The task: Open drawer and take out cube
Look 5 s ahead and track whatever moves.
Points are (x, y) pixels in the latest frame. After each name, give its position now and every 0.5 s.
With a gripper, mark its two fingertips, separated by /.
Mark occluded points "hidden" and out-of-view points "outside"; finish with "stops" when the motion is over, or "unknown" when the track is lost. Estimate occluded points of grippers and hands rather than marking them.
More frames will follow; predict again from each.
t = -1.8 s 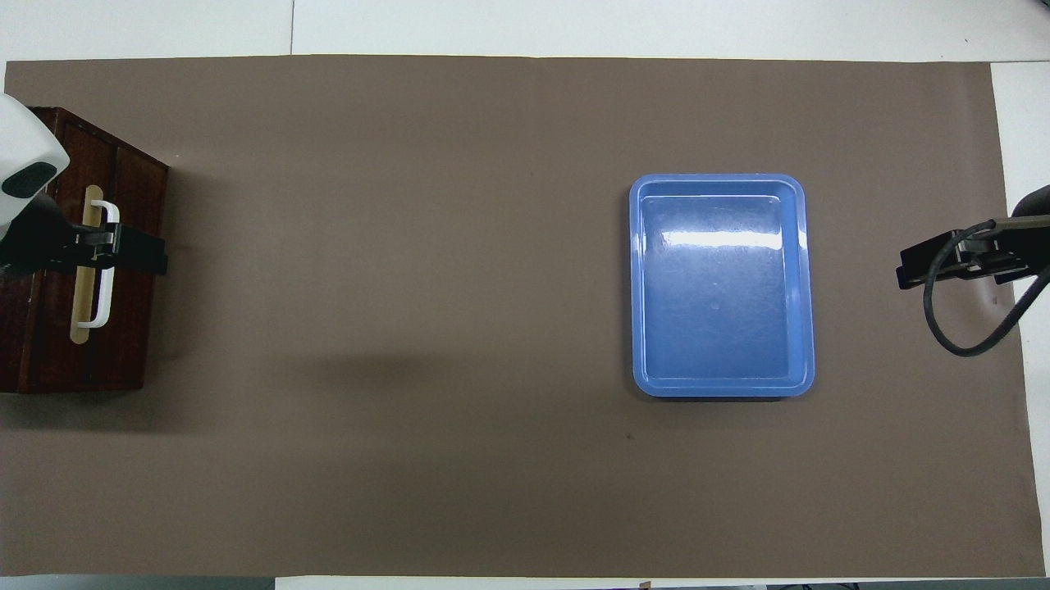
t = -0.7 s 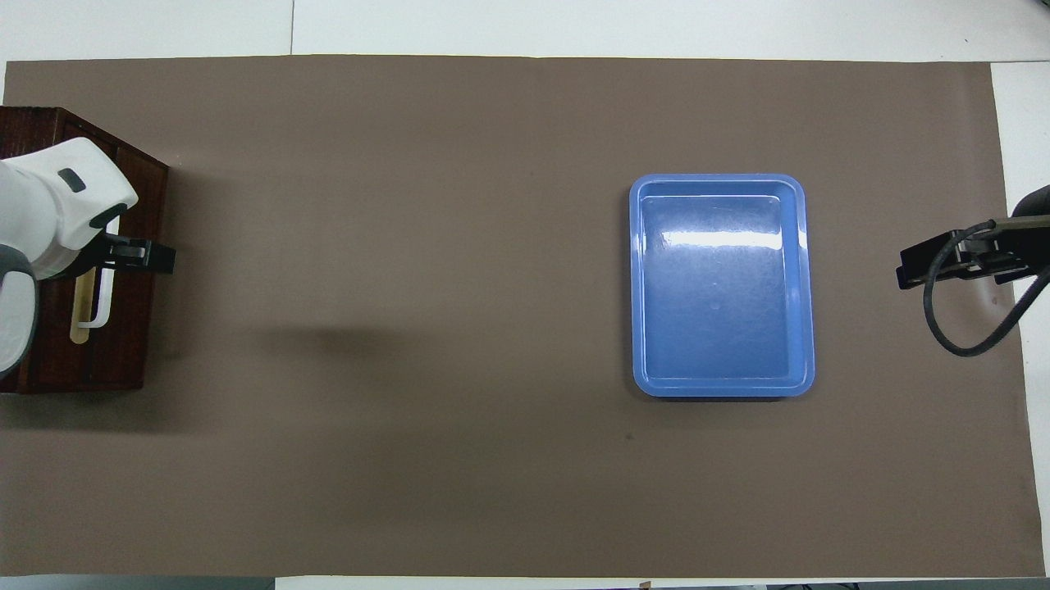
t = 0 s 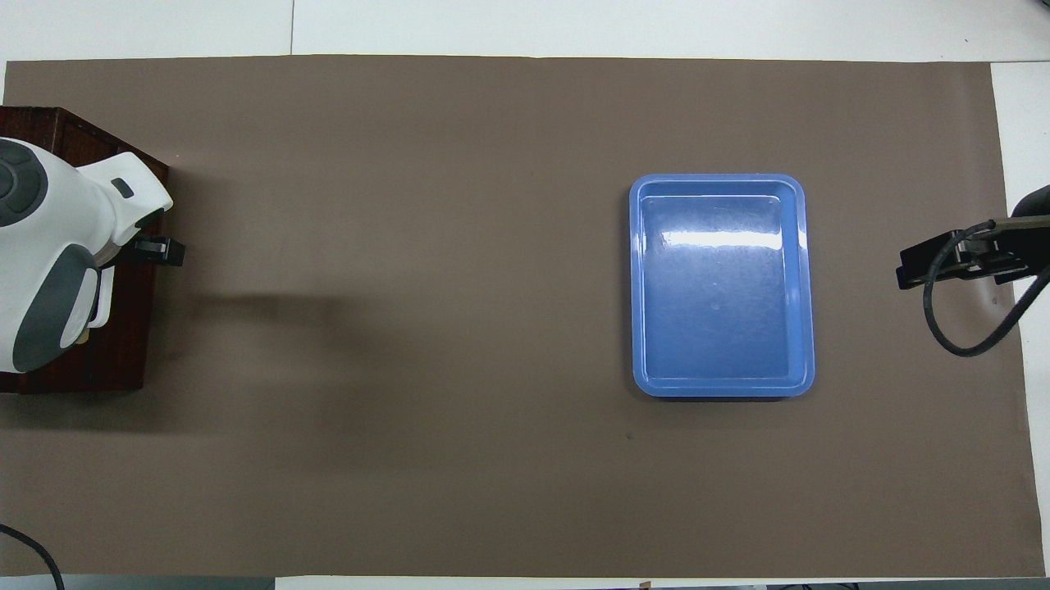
wooden drawer with white handle: (79, 259) (79, 259) (79, 259) (88, 257) (108, 256) (121, 256) stops
robot's left gripper: (159, 254)/(79, 244) (164, 255)/(87, 246) (178, 262)/(104, 251) (209, 260)/(137, 245) (264, 267)/(196, 248) (278, 272)/(212, 250) (275, 262)/(203, 241) (233, 221)/(151, 223) (157, 200)/(88, 240) (117, 195)/(89, 265) (98, 212)/(85, 282)
robot's right gripper: (996, 272)/(906, 277) (994, 275)/(904, 280) (994, 276)/(904, 280) (994, 281)/(905, 285) (995, 284)/(905, 288) (993, 285)/(904, 289) (994, 285)/(905, 289) (1006, 286)/(916, 289) (1004, 287)/(915, 289) (1004, 288)/(915, 290) (1017, 289)/(928, 289)

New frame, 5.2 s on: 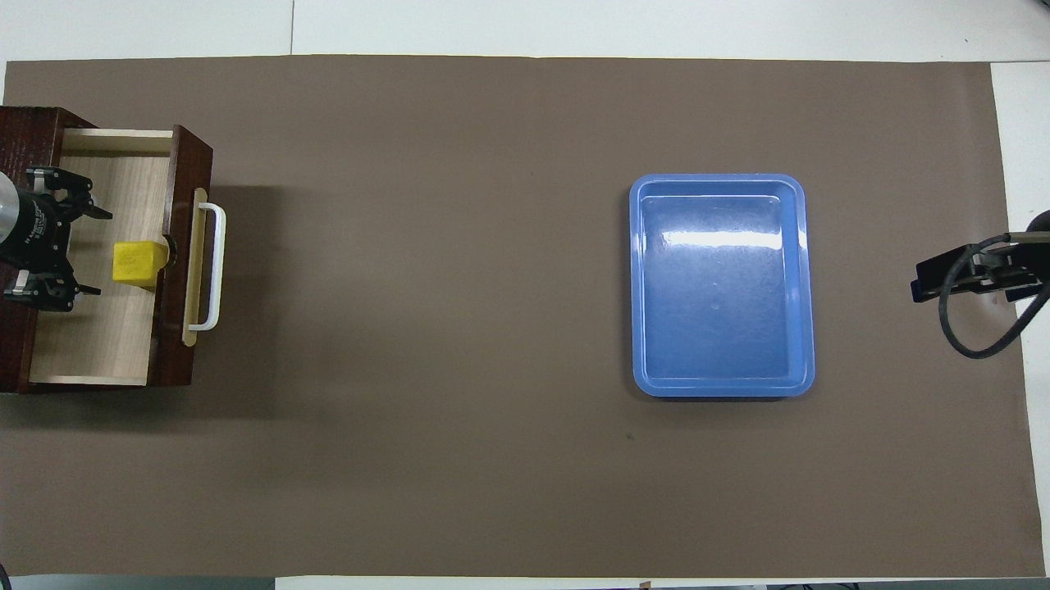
yellow cube: (139, 262) (139, 262) (139, 262) (138, 259) (154, 246) (249, 223) (368, 240) (379, 243) stops
robot's left gripper: (99, 216)/(89, 286) (110, 216)/(108, 285) (120, 224)/(119, 290) (126, 243)/(126, 281) (104, 221)/(106, 261) (192, 178)/(189, 224) (352, 217)/(354, 260) (359, 221)/(364, 263) stops
robot's right gripper: (1005, 290)/(918, 291) (956, 311)/(872, 312) (943, 317)/(861, 306) (893, 321)/(823, 285) (782, 305)/(737, 244) (676, 299)/(648, 226) (569, 295)/(553, 218) (518, 308)/(501, 235) (453, 269)/(444, 200) (404, 290)/(393, 221) (397, 295)/(387, 226)

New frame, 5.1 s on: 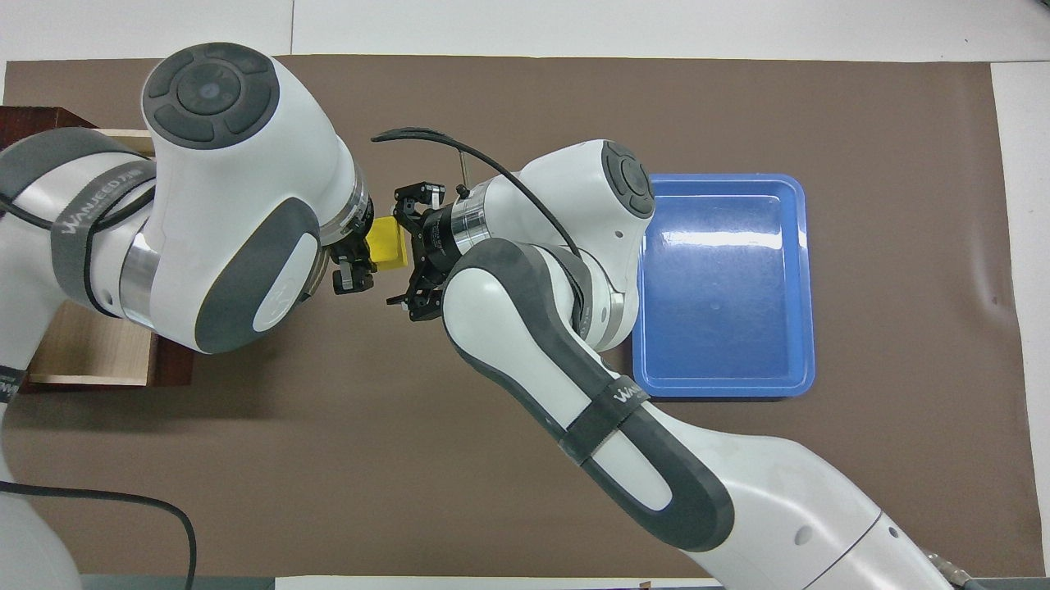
wooden drawer with white handle: (123, 256) (123, 256) (123, 256) (123, 256) (123, 256) (122, 257) (115, 259) (95, 258) (79, 259) stops
yellow cube: (382, 243) (383, 243) (389, 244) (386, 242) (428, 209) (557, 166) (675, 167) (674, 228) (678, 248) stops
robot's left gripper: (361, 222)/(366, 264) (361, 222)/(366, 264) (364, 224)/(369, 265) (359, 210)/(367, 269) (320, 198)/(324, 267) (230, 203)/(226, 270) (180, 203)/(170, 269) (116, 197)/(104, 264) (78, 200)/(63, 267) (85, 188)/(68, 256) (95, 144)/(69, 220)
robot's right gripper: (393, 297)/(384, 228) (391, 295)/(381, 225) (387, 270)/(383, 228) (388, 268)/(384, 226) (410, 247)/(408, 205) (569, 161)/(573, 120) (672, 200)/(671, 163) (671, 254)/(666, 221) (675, 267)/(670, 234) stops

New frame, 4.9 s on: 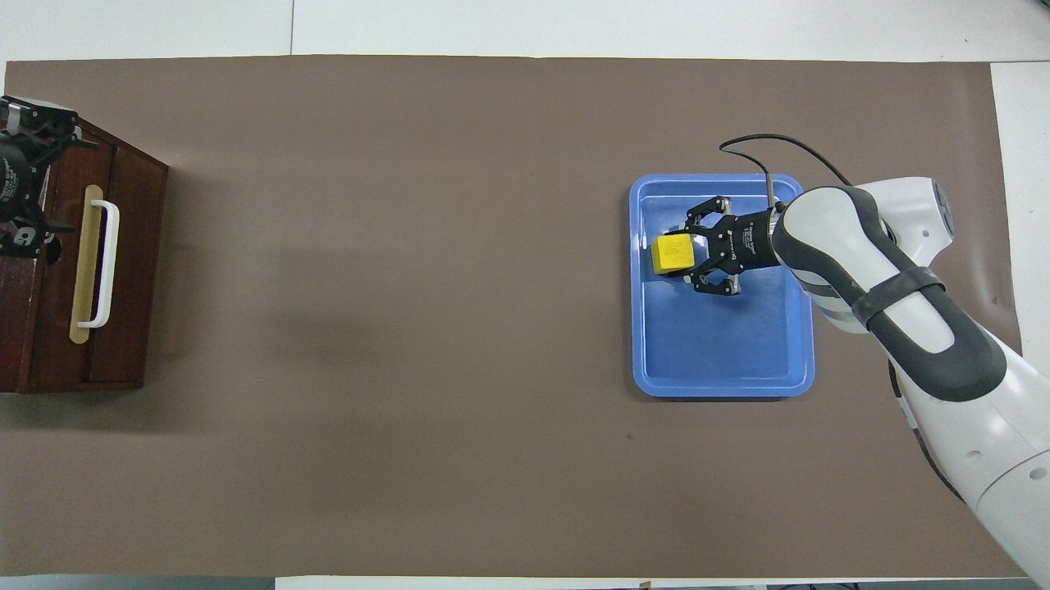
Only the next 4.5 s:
robot's left gripper: (82, 144)/(61, 221) (144, 182)/(77, 232) (188, 253)/(102, 265) (176, 262)/(90, 270) (147, 257)/(60, 269) (127, 256)/(40, 270) (113, 243)/(24, 256) (137, 237)/(51, 248) (143, 243)/(56, 254) (134, 249)/(46, 260)
robot's right gripper: (670, 271)/(666, 235) (673, 272)/(667, 223) (705, 250)/(692, 185) (796, 259)/(754, 194) (885, 280)/(809, 250) (967, 267)/(877, 275) (999, 289)/(907, 294) (998, 276)/(906, 282) (996, 266)/(903, 272) (997, 265)/(904, 272)

